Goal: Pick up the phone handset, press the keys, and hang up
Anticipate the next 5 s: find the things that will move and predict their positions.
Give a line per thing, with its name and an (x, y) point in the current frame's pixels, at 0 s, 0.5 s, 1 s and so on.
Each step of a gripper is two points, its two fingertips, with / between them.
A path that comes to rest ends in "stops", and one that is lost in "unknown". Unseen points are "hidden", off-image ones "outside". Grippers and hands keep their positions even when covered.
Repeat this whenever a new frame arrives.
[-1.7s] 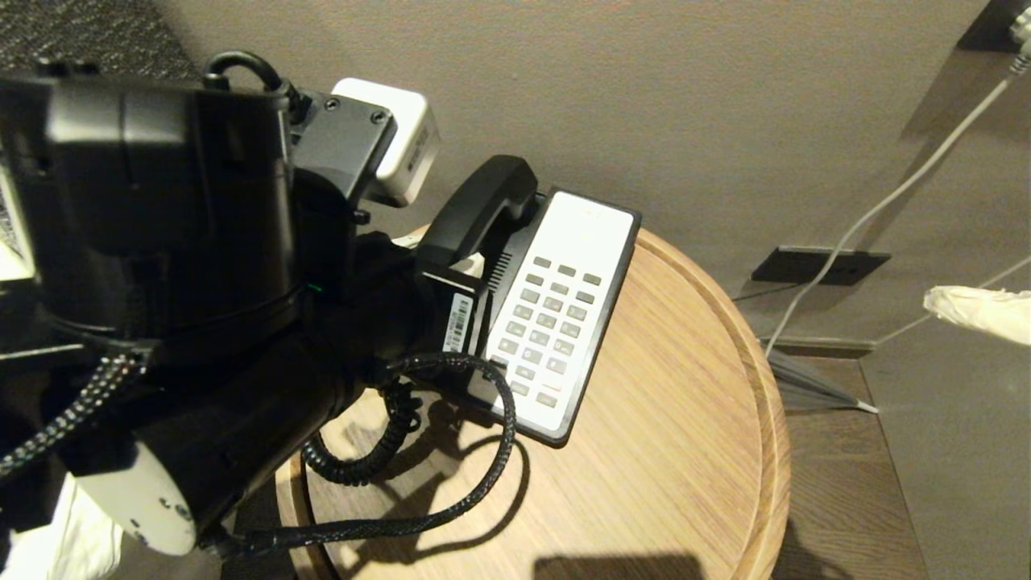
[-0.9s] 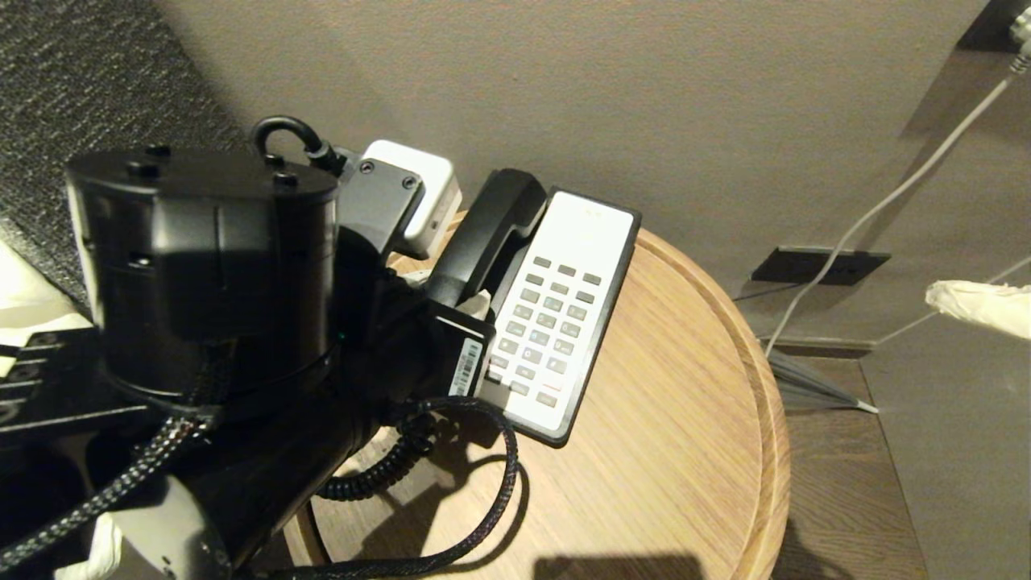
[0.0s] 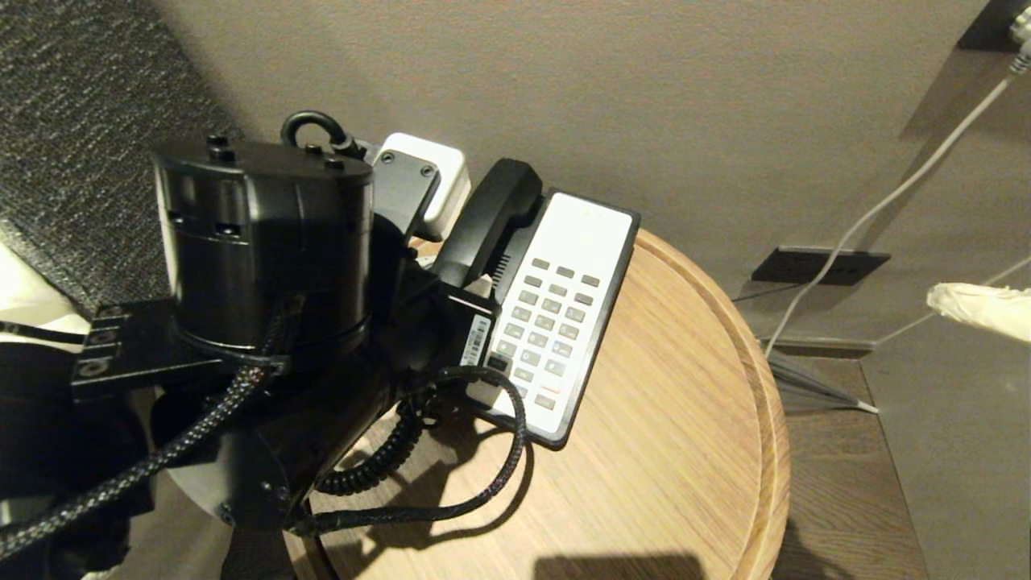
robot's left gripper: (438, 267)/(481, 283) (452, 264)/(494, 281) (434, 247)/(515, 278) (391, 215)/(480, 240) (351, 240)/(356, 241) (246, 236)/(251, 237) (142, 238)/(147, 238) (111, 214)/(116, 213) (103, 207)/(108, 207) (100, 213)/(104, 212) (97, 219)/(102, 218)
robot's right gripper: (933, 296)/(934, 296) (927, 298)/(928, 298) (922, 309)/(923, 309) (910, 328)/(911, 328) (890, 346)/(891, 345) (780, 345)/(781, 345) (631, 365)/(633, 364) (559, 379)/(561, 378) (550, 384)/(552, 383) stops

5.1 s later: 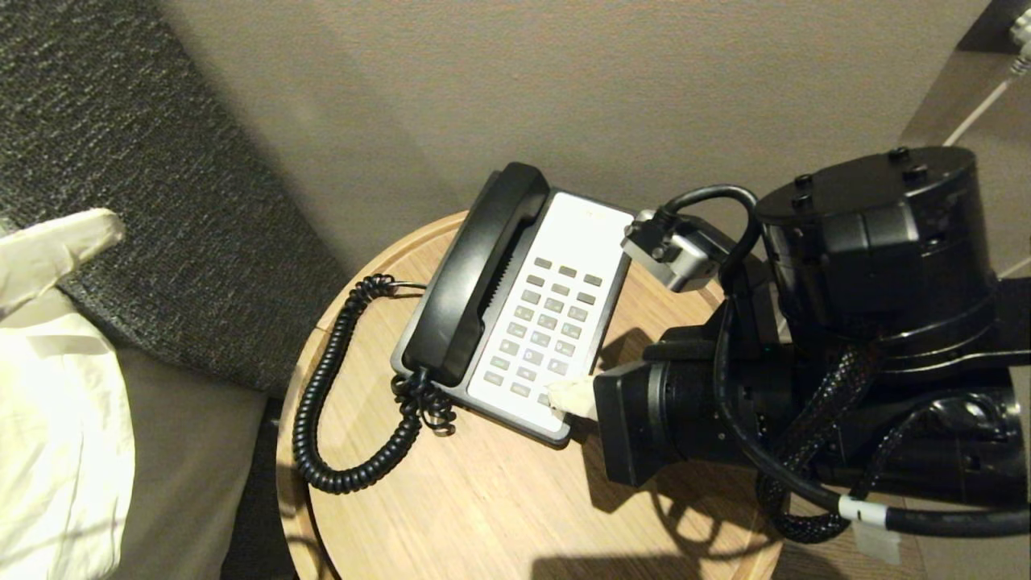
robot's left gripper: (97, 220)/(102, 220) (92, 229)/(97, 228) (77, 226)/(82, 225) (59, 283)/(64, 283) outside outside outside outside outside outside outside
robot's right gripper: (553, 392)/(555, 391) (549, 397)/(551, 396) (549, 401)/(551, 399) (569, 383)/(571, 382) (604, 351)/(606, 350) (627, 337)/(629, 336) (613, 318)/(615, 317) (598, 308)/(600, 307) (615, 292)/(618, 292) (622, 286)/(624, 286) (626, 283)/(628, 283)

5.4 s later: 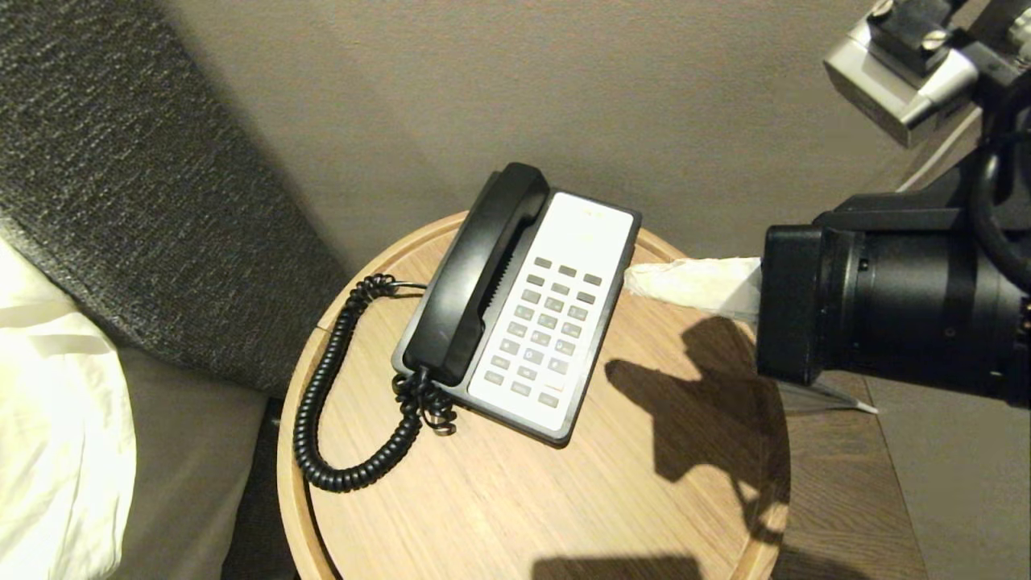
black phone handset: (474, 272) (474, 272) (474, 272) (474, 272) (474, 272) (474, 272) (474, 272) (477, 278) (482, 288) (488, 302) (493, 316)
robot's right gripper: (631, 279)/(633, 279) (780, 295)/(782, 295) outside outside outside stops

